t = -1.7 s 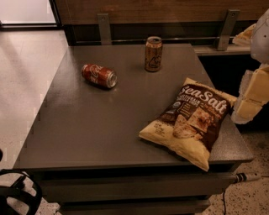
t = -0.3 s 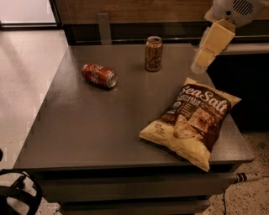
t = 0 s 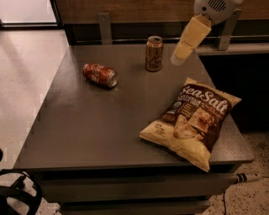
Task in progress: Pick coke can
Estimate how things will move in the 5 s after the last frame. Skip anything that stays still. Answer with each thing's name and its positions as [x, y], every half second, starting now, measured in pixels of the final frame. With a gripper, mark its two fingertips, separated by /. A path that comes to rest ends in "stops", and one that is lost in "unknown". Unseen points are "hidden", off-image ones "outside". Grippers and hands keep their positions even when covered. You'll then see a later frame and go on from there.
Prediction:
robot gripper: [175, 63]/[202, 18] [147, 59]/[179, 23] [121, 58]/[156, 27] [115, 58]/[150, 28] [104, 60]/[140, 33] [93, 67]/[130, 40] [86, 73]/[121, 46] [82, 78]/[116, 51] [82, 81]/[117, 55] [81, 83]/[116, 58] [82, 87]/[114, 64]

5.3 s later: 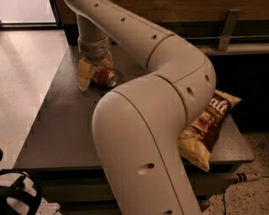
red coke can: [100, 76] [98, 76] [96, 76] [96, 75] [97, 71] [100, 62] [103, 56] [102, 55] [100, 55] [96, 58] [91, 61]
robot gripper: [83, 89]/[111, 68] [87, 86]/[104, 71] [87, 85]/[100, 72] [87, 84]/[100, 71] [88, 81]/[100, 67] [90, 72]/[102, 58] [93, 64]/[103, 51] [91, 64]/[99, 50] [89, 64]/[95, 51] [86, 67]/[90, 53] [81, 70]/[85, 57]

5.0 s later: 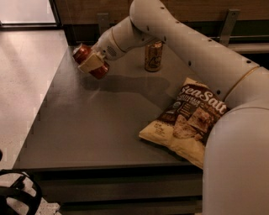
red coke can: [91, 61] [91, 66] [90, 70] [91, 68] [95, 67] [98, 66] [97, 66] [92, 62] [91, 60] [93, 60] [94, 61]
robot gripper: [81, 70]/[85, 57] [80, 74]/[85, 60] [80, 77]/[84, 63] [81, 75]/[86, 61] [85, 73]/[90, 59] [88, 73]/[92, 59] [87, 73]/[91, 59] [82, 69]/[87, 54] [81, 67]/[86, 53] [82, 68]/[87, 53] [83, 68]/[89, 53]

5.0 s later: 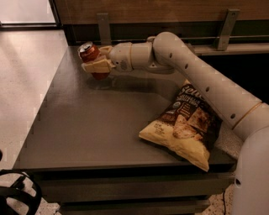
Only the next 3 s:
red coke can: [94, 61] [96, 62] [97, 62] [97, 63] [96, 63] [96, 64] [99, 66]
robot gripper: [83, 68]/[89, 53] [85, 68]/[90, 54] [86, 68]/[92, 54] [86, 68]/[92, 55] [85, 68]/[90, 55] [84, 71]/[90, 53] [84, 80]/[92, 49]

